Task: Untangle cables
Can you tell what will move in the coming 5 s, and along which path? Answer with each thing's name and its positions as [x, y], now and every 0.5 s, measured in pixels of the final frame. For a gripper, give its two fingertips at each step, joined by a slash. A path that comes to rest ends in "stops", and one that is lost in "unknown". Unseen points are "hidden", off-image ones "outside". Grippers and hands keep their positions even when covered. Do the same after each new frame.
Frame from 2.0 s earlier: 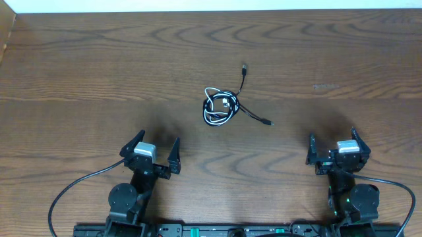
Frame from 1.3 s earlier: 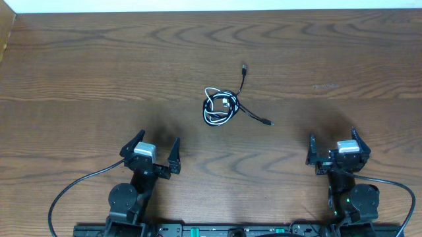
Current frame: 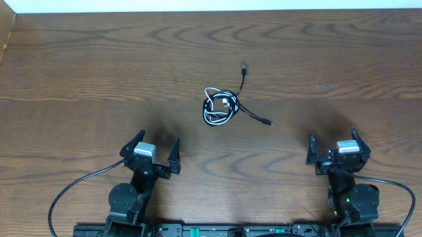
robot's left gripper: [144, 132]/[177, 139] [144, 132]/[177, 139] [144, 132]/[177, 139] [144, 141]/[176, 145] [142, 145]/[175, 146] [157, 136]/[189, 137] [151, 138]/[184, 136] [147, 122]/[180, 117] [178, 111]/[208, 110] [188, 124]/[214, 113] [205, 123]/[221, 114]

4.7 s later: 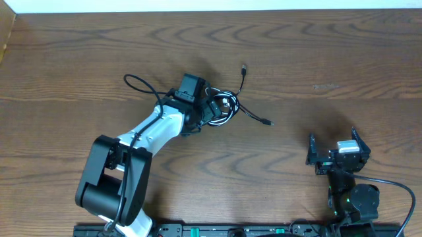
black cable: [228, 106] [231, 105] [232, 108] [232, 114] [232, 115] [231, 115] [232, 115] [241, 120] [261, 126] [272, 130] [275, 135]
white cable: [219, 107] [221, 107] [221, 111] [220, 118] [221, 119] [221, 119] [222, 120] [232, 125] [254, 130] [264, 135] [266, 140]
robot's left gripper: [194, 124]/[217, 110] [212, 122]/[220, 118] [217, 127]/[218, 127] [234, 132]/[235, 133] [195, 105]/[223, 110] [200, 96]/[226, 108] [206, 108]/[222, 116] [217, 117]/[218, 118] [243, 113]/[244, 113] [254, 122]/[255, 122] [258, 128]/[258, 128]
robot's right gripper: [311, 133]/[349, 130] [309, 134]/[347, 129] [301, 138]/[337, 129] [294, 143]/[326, 134] [292, 140]/[325, 129] [287, 141]/[318, 130] [287, 141]/[317, 131] [287, 139]/[317, 129] [283, 141]/[312, 131] [281, 136]/[302, 129] [283, 131]/[292, 132]

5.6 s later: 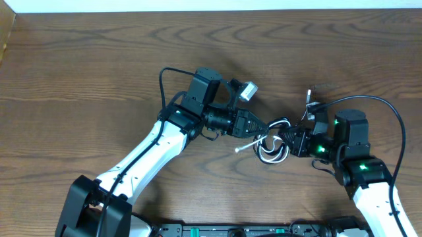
black cable: [278, 136] [276, 136] [280, 133] [283, 132] [284, 134] [284, 135] [272, 137] [254, 139] [254, 141] [260, 143] [265, 146]
white cable: [269, 142] [267, 141] [272, 142] [277, 144] [279, 146] [280, 147] [269, 147] [250, 146] [251, 147] [258, 151] [264, 154]
robot's left gripper: [268, 130]/[268, 130] [246, 132]/[247, 132] [248, 137]/[251, 137] [264, 139]/[267, 140] [271, 141]/[273, 143] [273, 141]/[277, 144] [271, 137]/[273, 138] [252, 137]/[253, 138] [258, 145]/[259, 145] [267, 146]/[268, 146] [276, 154]/[277, 155]
robot's right gripper: [281, 132]/[281, 132] [280, 133]/[280, 133] [282, 130]/[282, 130] [283, 129]/[283, 129] [283, 129]/[283, 129] [282, 130]/[282, 130] [279, 131]/[280, 131] [300, 144]/[308, 146] [275, 129]/[283, 129] [272, 132]/[275, 134] [273, 134]/[274, 135]

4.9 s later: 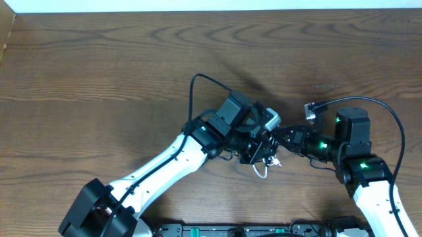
black cable: [265, 145] [267, 150] [269, 153] [265, 143] [261, 132] [270, 133] [270, 133] [268, 133] [264, 136] [257, 136] [263, 142]
white cable: [264, 154] [260, 156] [257, 157] [256, 145] [254, 134] [260, 135] [260, 135] [259, 136] [255, 140] [249, 144] [255, 149]
robot's left gripper: [274, 152]/[275, 152] [269, 153]/[270, 153] [246, 148]/[247, 148] [225, 125]/[226, 125] [255, 128]/[256, 129] [266, 132]/[267, 133] [268, 132]/[269, 133] [268, 133]/[268, 134] [261, 136]/[261, 137] [261, 138]/[262, 138] [270, 143]/[271, 143]
robot's right gripper: [272, 133]/[274, 135] [273, 135]/[273, 135] [299, 151]/[299, 151] [336, 161]/[336, 161] [281, 125]/[290, 127] [269, 129]/[278, 123] [277, 125]/[277, 124] [274, 127]/[283, 124] [271, 134]/[282, 127] [269, 135]/[276, 131] [271, 129]/[275, 129]

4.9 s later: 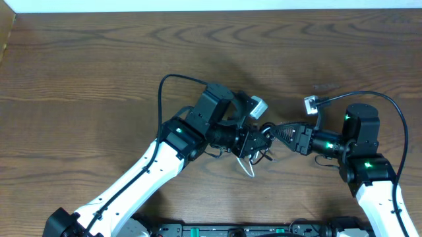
black cable: [263, 142] [263, 141] [268, 143] [280, 149] [295, 155] [280, 144] [278, 140] [278, 140] [278, 140] [278, 140] [271, 135]
white cable: [255, 149] [253, 147] [257, 147] [271, 151] [286, 155] [271, 148] [277, 149] [277, 149] [277, 149] [277, 149] [268, 145]
robot's left gripper: [270, 143]/[271, 144] [272, 142]/[273, 142] [271, 141]/[272, 141] [258, 135]/[259, 135] [250, 128]/[251, 129] [244, 132]/[250, 135] [239, 134]/[251, 140] [238, 119]/[256, 124] [254, 105]/[270, 109] [268, 121]/[278, 122] [273, 126]/[274, 126]
robot's right gripper: [271, 130]/[275, 129] [272, 130]/[273, 130] [281, 142]/[281, 142] [308, 155]/[308, 155] [342, 163]/[342, 163] [292, 133]/[297, 134] [298, 140]/[309, 143] [305, 150]/[318, 155] [310, 152]/[325, 159] [310, 152]/[325, 159] [300, 145]/[316, 150]

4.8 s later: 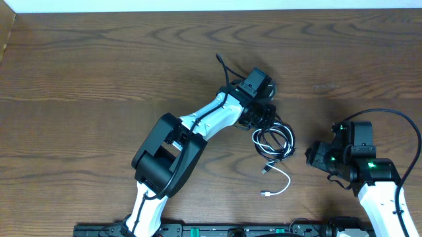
black cable: [274, 141] [267, 125] [259, 134] [265, 134] [269, 133] [269, 132] [270, 131] [269, 130] [269, 132] [274, 140] [290, 151]
white cable: [274, 151] [260, 136] [250, 140] [253, 140] [256, 141] [260, 142] [263, 142] [263, 141] [262, 141] [264, 146] [270, 146]
robot's left gripper: [271, 124]/[272, 125] [279, 119]/[280, 119] [277, 126]/[278, 126] [280, 126]/[281, 127] [293, 126]/[294, 127] [266, 120]/[275, 123] [238, 125]/[250, 130] [250, 133]/[261, 139] [254, 131]/[265, 137] [258, 133]/[259, 134] [218, 119]/[219, 119]
robot's right gripper: [307, 151]/[323, 158] [292, 144]/[308, 146] [281, 134]/[295, 132] [276, 138]/[285, 134] [278, 139]/[282, 137] [280, 139]/[280, 139] [280, 132]/[280, 132] [277, 130]/[277, 130] [273, 131]/[273, 131] [273, 132]/[273, 132] [312, 154]/[312, 154]

